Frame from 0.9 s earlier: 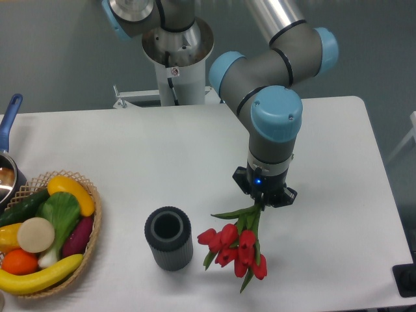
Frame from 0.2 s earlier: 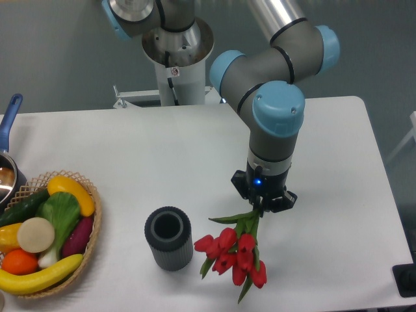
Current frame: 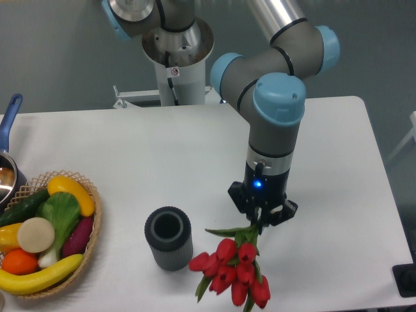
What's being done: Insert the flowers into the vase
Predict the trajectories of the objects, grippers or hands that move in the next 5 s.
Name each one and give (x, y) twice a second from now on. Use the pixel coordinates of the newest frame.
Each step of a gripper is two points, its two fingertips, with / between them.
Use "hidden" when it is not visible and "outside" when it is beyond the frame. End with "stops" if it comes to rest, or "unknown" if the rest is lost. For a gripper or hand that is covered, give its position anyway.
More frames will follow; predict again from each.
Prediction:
red tulip bouquet: (236, 262) (196, 272) (161, 249) (158, 233) (154, 232) (152, 236) (153, 242) (158, 240) (158, 238) (155, 235) (155, 235)
gripper: (257, 229)/(257, 229) (218, 252)/(218, 252) (170, 243)/(170, 243) (165, 226)/(165, 226) (164, 226)/(164, 226) (161, 230)/(161, 230) (166, 240)/(164, 238) (174, 238)/(164, 228) (191, 239)/(160, 209) (220, 228)/(186, 200) (263, 212)/(224, 190)

